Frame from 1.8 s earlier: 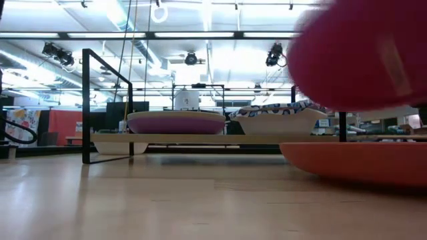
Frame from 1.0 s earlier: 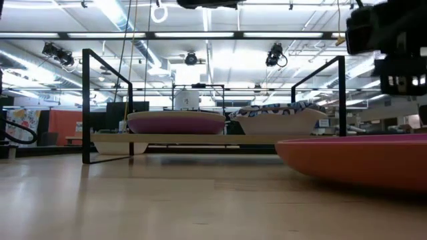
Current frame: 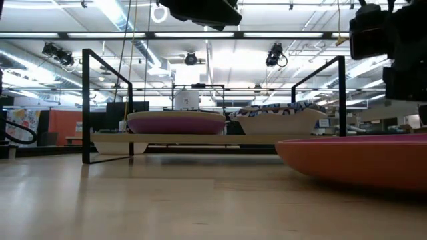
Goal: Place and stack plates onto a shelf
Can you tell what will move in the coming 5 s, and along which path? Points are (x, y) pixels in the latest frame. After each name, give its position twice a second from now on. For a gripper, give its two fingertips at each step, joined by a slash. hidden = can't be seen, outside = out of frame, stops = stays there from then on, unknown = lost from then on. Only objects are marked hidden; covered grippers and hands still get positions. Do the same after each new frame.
pink plate: (394, 158) (394, 158) (397, 157) (401, 155) (401, 146) (384, 105) (364, 54) (327, 16) (276, 3) (232, 0) (209, 12)
orange plate: (392, 165) (392, 165) (398, 165) (403, 164) (406, 164) (402, 165) stops
robot's left gripper: (236, 20)/(236, 20) (236, 28)/(236, 27) (235, 29)/(235, 29) (235, 29)/(235, 29) (235, 29)/(235, 29) (236, 32)/(235, 32) (234, 17)/(234, 16) outside outside outside outside
robot's right gripper: (397, 72)/(396, 96) (386, 82)/(386, 98) (403, 130)/(401, 138) (412, 142)/(410, 146) (411, 142)/(411, 143) (385, 122)/(385, 123) (362, 106)/(362, 107) (329, 69)/(329, 71) (269, 12)/(269, 14) (231, 3)/(231, 4) (236, 32)/(236, 33)

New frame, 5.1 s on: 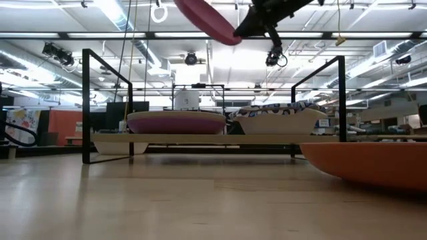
pink plate: (205, 15) (181, 57) (176, 81) (178, 93) (179, 102) (177, 108) (178, 117) (178, 121) stops
robot's left gripper: outside outside outside outside outside outside outside outside outside (119, 42)/(119, 42) (107, 84)/(107, 84)
robot's right gripper: (234, 35)/(235, 35) (210, 71)/(211, 72) (206, 92)/(206, 93) (208, 103)/(208, 104) (211, 107)/(212, 107) (210, 105)/(211, 107) (208, 103)/(212, 108) (208, 93)/(213, 100) (219, 37)/(221, 47) (227, 12)/(228, 23) (233, 9)/(233, 20)

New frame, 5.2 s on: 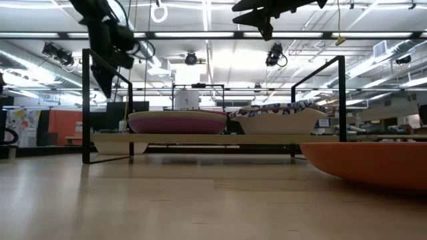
blue-patterned paper plate: (121, 143) (121, 143) (121, 143) (121, 143) (121, 143) (122, 143) (122, 140) (122, 138) (131, 124) (146, 102) (161, 80)
robot's left gripper: (108, 97)/(108, 97) (118, 121)/(119, 122) (109, 130)/(115, 132) (113, 133)/(120, 134) (112, 146)/(119, 148) (114, 148)/(117, 148) (115, 148)/(116, 148) (117, 141)/(117, 141) (122, 115)/(122, 115) (128, 89)/(128, 89) (146, 76)/(146, 76)
robot's right gripper: (233, 9)/(234, 20) (235, 14)/(236, 25) (236, 14)/(236, 25) (236, 14)/(236, 25) (236, 15)/(236, 25) (236, 15)/(236, 26) (236, 15)/(236, 26) (235, 16)/(236, 26) (235, 20)/(237, 30) (236, 31)/(240, 39) (237, 35)/(242, 41)

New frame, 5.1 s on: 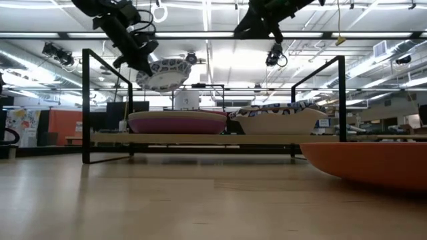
blue-patterned paper plate: (164, 75) (186, 63) (195, 56) (196, 54) (197, 52) (199, 51) (201, 49) (205, 53) (220, 65) (235, 78) (249, 87)
robot's left gripper: (151, 75)/(151, 75) (174, 66)/(174, 66) (184, 60)/(184, 59) (187, 57)/(187, 57) (188, 56)/(188, 56) (188, 55)/(189, 55) (189, 54)/(189, 54) (189, 54)/(190, 54) (188, 55)/(191, 52) (189, 54)/(192, 50) (191, 51)/(194, 47)
robot's right gripper: (236, 33)/(241, 39) (231, 38)/(237, 43) (224, 31)/(228, 38) (221, 25)/(224, 33) (221, 25)/(224, 31) (221, 27)/(224, 33) (222, 29)/(224, 32) (223, 30)/(223, 31) (231, 40)/(231, 40) (247, 51)/(247, 51) (262, 64)/(262, 64)

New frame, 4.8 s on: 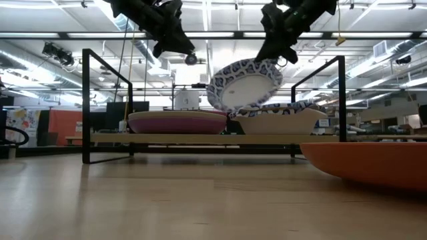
blue-patterned paper plate: (244, 85) (257, 88) (267, 84) (273, 86) (274, 95) (277, 112) stops
robot's left gripper: (191, 52)/(193, 48) (193, 50)/(195, 45) (194, 48)/(196, 44) (194, 48)/(196, 44) (194, 48)/(196, 44) (194, 48)/(196, 44) (195, 48)/(197, 43) (188, 35)/(189, 30) (187, 9)/(186, 1) outside outside
robot's right gripper: (256, 61)/(256, 61) (265, 65)/(265, 65) (274, 63)/(274, 63) (276, 65)/(276, 67) (275, 64)/(277, 68) (277, 75)/(280, 80) (263, 65)/(266, 71) (258, 42)/(259, 52) outside/(276, 8) outside outside/(395, 21)

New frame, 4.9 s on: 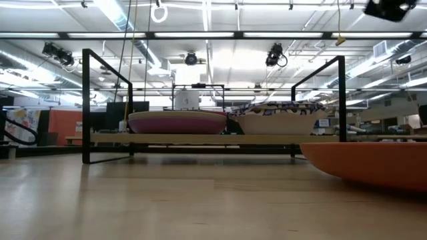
orange plate: (402, 165) (402, 165) (402, 165) (402, 165) (402, 165) (399, 162) (396, 158) (383, 137) (327, 45) (242, 36) (216, 49)
robot's left gripper: outside outside outside outside outside outside outside outside outside outside (178, 7)/outside
robot's right gripper: outside/(381, 9) outside/(426, 74) outside outside/(425, 133) (423, 147)/(416, 152) outside (417, 157)/(417, 158) (384, 134)/(384, 135) (326, 89)/(326, 91) (271, 62)/(272, 64) (255, 62)/(255, 63)

